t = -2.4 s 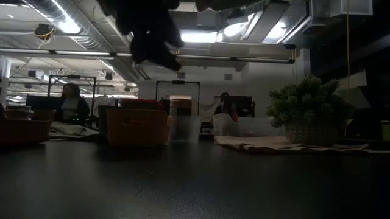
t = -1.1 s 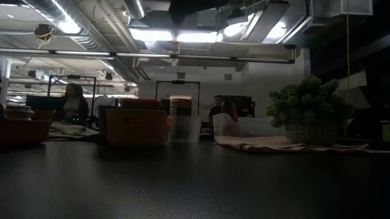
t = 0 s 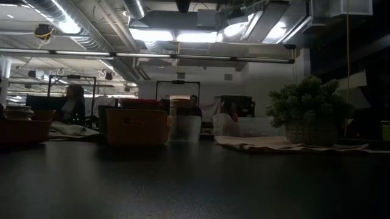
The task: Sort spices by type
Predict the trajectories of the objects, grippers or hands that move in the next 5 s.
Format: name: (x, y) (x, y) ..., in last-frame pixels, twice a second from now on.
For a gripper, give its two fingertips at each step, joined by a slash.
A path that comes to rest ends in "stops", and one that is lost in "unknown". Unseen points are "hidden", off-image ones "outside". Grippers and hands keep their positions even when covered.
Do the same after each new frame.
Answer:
robot's left gripper: outside outside outside outside outside outside outside outside outside outside (118, 14)/outside
robot's right gripper: outside outside outside outside outside outside outside outside outside outside/(304, 9) (331, 18)/(316, 35)

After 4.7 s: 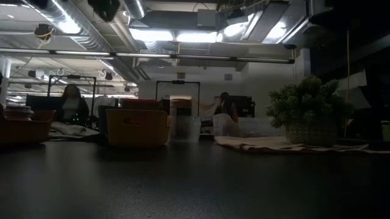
robot's left gripper: outside (117, 28)/(96, 7) (107, 35)/(83, 18) (86, 15)/outside (96, 26)/(71, 12) (89, 14)/outside (85, 17)/outside (100, 44)/(82, 32) (101, 48)/(85, 36) (102, 48)/(86, 37) (102, 52)/(86, 40)
robot's right gripper: outside/(308, 17) (332, 30)/(318, 47) (332, 40)/(317, 56) (332, 41)/(318, 56) (332, 41)/(318, 56) (334, 31)/(319, 49) (339, 24)/(321, 43) (330, 47)/(316, 61) (339, 29)/(316, 45) (312, 53)/(302, 61) (306, 63)/(298, 70)

